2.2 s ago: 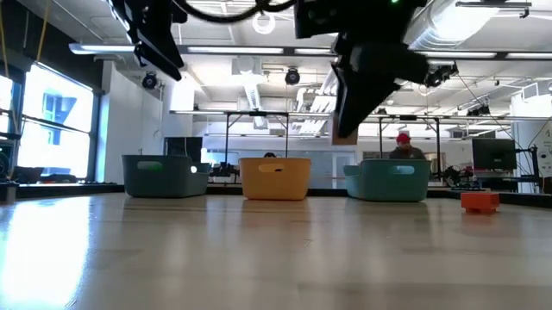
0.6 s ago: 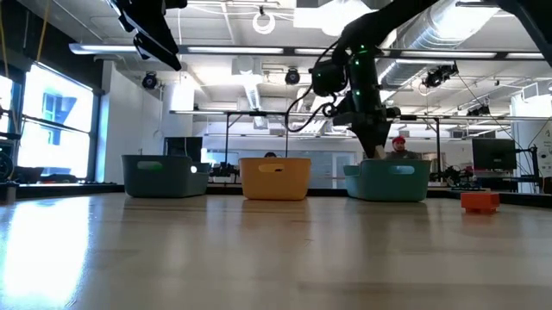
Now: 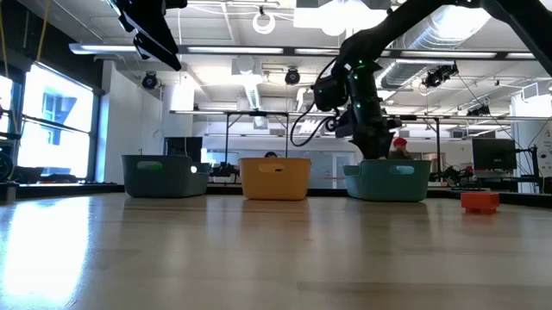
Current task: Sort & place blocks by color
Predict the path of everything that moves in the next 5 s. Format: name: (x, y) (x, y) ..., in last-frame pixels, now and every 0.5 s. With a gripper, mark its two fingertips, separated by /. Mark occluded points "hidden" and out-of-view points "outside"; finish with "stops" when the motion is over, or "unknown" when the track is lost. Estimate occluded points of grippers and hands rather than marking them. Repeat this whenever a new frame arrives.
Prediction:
red block: (480, 202) (480, 202) (480, 202) (480, 202) (480, 202) (480, 202) (480, 202) (482, 202) (484, 201) (460, 186) (397, 149)
robot's left gripper: (180, 69)/(177, 55) (180, 69)/(177, 55) (180, 69)/(177, 55) (180, 69)/(178, 55) (180, 69)/(178, 55) (180, 69)/(178, 55) (181, 70)/(179, 56) (184, 84)/(182, 73) stops
robot's right gripper: (375, 169)/(382, 167) (388, 161)/(395, 156) (383, 125)/(391, 123) (424, 120)/(429, 121) (470, 135)/(461, 137) (485, 147)/(466, 148) (475, 158)/(450, 156) (492, 186)/(462, 181) (498, 205)/(466, 199) (485, 205)/(477, 203) (436, 192)/(431, 190)

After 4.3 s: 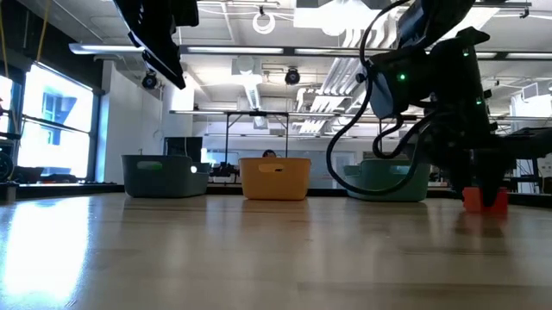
red block: (485, 201) (422, 164) (359, 127) (300, 84) (261, 25) (248, 4) (241, 0) (240, 3) (239, 25) (255, 78) (259, 112)
robot's left gripper: (184, 87)/(182, 76) (184, 87)/(182, 76) (198, 79)/(194, 69) (215, 65)/(209, 53) (230, 41)/(226, 25) (242, 22)/(241, 3) (248, 12)/outside (248, 5)/(247, 0) (241, 38)/(242, 35) (258, 92)/(259, 91) (262, 125)/(264, 124)
robot's right gripper: (490, 206)/(471, 202) (474, 203)/(467, 201) (365, 156)/(363, 155) (291, 80)/(291, 80) (251, 14)/(253, 16) outside outside outside (257, 8)/(264, 19) (311, 28)/(314, 43) (333, 11)/(336, 29)

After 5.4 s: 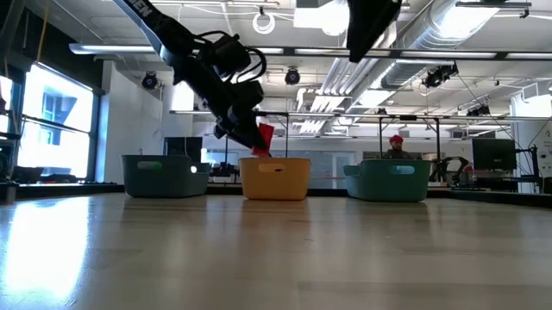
red block: (262, 139) (264, 147) (273, 164) hidden hidden hidden hidden hidden hidden hidden hidden
robot's left gripper: (260, 148)/(263, 147) (260, 157)/(263, 156) (263, 152)/(269, 150) (263, 147)/(272, 143) (272, 125)/(280, 120) (277, 118)/(285, 112) (275, 120)/(283, 115) (275, 120)/(283, 115) (273, 122)/(280, 117) (271, 124)/(278, 119) (257, 133)/(259, 130)
robot's right gripper: (352, 49)/(354, 60) (377, 89)/(378, 93) (466, 97)/(454, 99) outside outside outside outside outside outside outside outside

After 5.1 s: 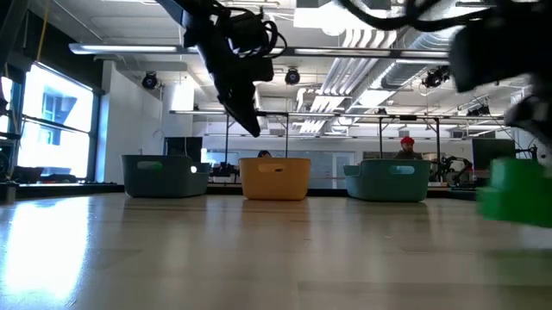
green studded block: (526, 196) (422, 118) (377, 77) (353, 64) (337, 56) (323, 60) (276, 84) (228, 108) (202, 128) (188, 145) (181, 157)
robot's left gripper: (256, 134)/(257, 131) (270, 126)/(263, 124) (302, 95)/(292, 86) (331, 61)/(324, 46) (330, 66)/(327, 52) (327, 65)/(325, 58) (285, 100)/(283, 98) (217, 112)/(214, 114) (184, 127)/(183, 129) (173, 144)/(174, 145) (175, 154)/(176, 155)
robot's right gripper: outside (434, 141)/(434, 144) (383, 89)/(384, 94) (365, 87)/(366, 91) (339, 71)/(342, 77) (337, 72)/(340, 78) (382, 72)/(373, 95) (489, 96)/(454, 114) outside/(550, 145) outside outside

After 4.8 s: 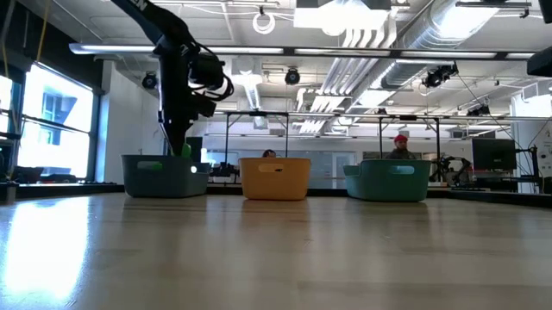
flat wooden block: hidden hidden hidden hidden (523, 208) (451, 195) (394, 147) (379, 118) (385, 130) (390, 156) hidden
robot's left gripper: (174, 153)/(176, 154) (174, 154)/(176, 156) (175, 146)/(179, 148) (182, 135)/(184, 135) (189, 127)/(187, 123) (173, 103)/(166, 95) (145, 102)/(130, 91) (138, 93)/(119, 78) (112, 84)/(94, 62) (87, 79)/(71, 54) (74, 81)/(56, 53)
robot's right gripper: outside outside outside outside outside (437, 207)/(431, 201) (381, 148)/(382, 147) (371, 111)/(375, 110) (378, 126)/(384, 125) (381, 155)/(387, 154) (378, 163)/(388, 160)

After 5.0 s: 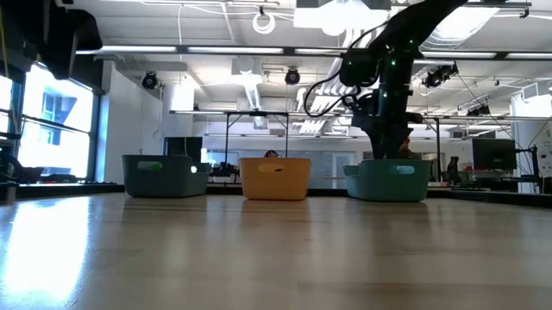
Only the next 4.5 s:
orange-red block: hidden hidden hidden hidden hidden hidden (134, 176) (219, 160) (267, 148) (273, 147)
robot's left gripper: (74, 81)/(56, 53) (35, 121)/outside outside outside outside outside (128, 192)/(117, 196) (236, 164)/(236, 165) (272, 150)/(275, 152) (279, 144)/(283, 145)
robot's right gripper: (378, 163)/(388, 160) (377, 162)/(387, 158) (375, 162)/(385, 158) (372, 161)/(383, 158) (370, 161)/(380, 158) (372, 150)/(383, 151) (372, 107)/(380, 117) (407, 86)/(408, 102) (464, 65)/(458, 87) (501, 55)/(497, 78)

